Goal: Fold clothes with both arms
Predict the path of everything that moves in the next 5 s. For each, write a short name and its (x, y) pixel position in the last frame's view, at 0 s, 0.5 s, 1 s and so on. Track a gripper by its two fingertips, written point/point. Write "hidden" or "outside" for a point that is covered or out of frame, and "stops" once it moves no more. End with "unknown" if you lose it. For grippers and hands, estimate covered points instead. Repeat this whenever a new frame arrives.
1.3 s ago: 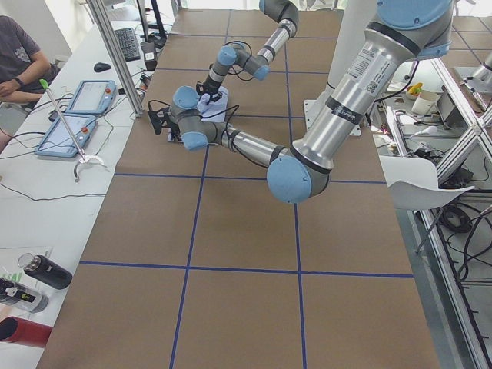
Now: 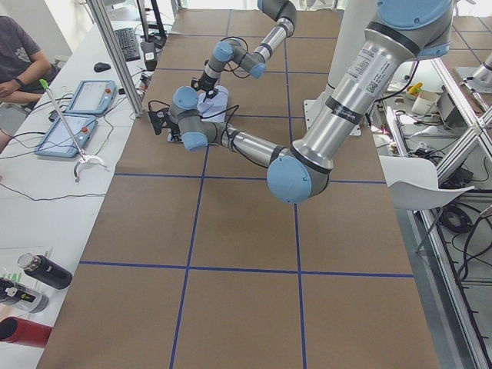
robot's left gripper: (173, 139)/(168, 127) (173, 139)/(168, 127) (172, 138)/(167, 126) (172, 138)/(167, 126) (180, 146)/(178, 132) (192, 172)/(198, 152) (198, 209)/(212, 190) (207, 233)/(222, 213) (211, 238)/(225, 217) (210, 234)/(225, 213) (208, 227)/(224, 206)
robot's right gripper: (195, 97)/(203, 101) (194, 96)/(209, 102) (196, 98)/(210, 103) (190, 91)/(205, 95) (195, 67)/(210, 68) (214, 39)/(224, 36) (239, 21)/(242, 15) (257, 12)/(256, 6) (260, 9)/(258, 2) stops

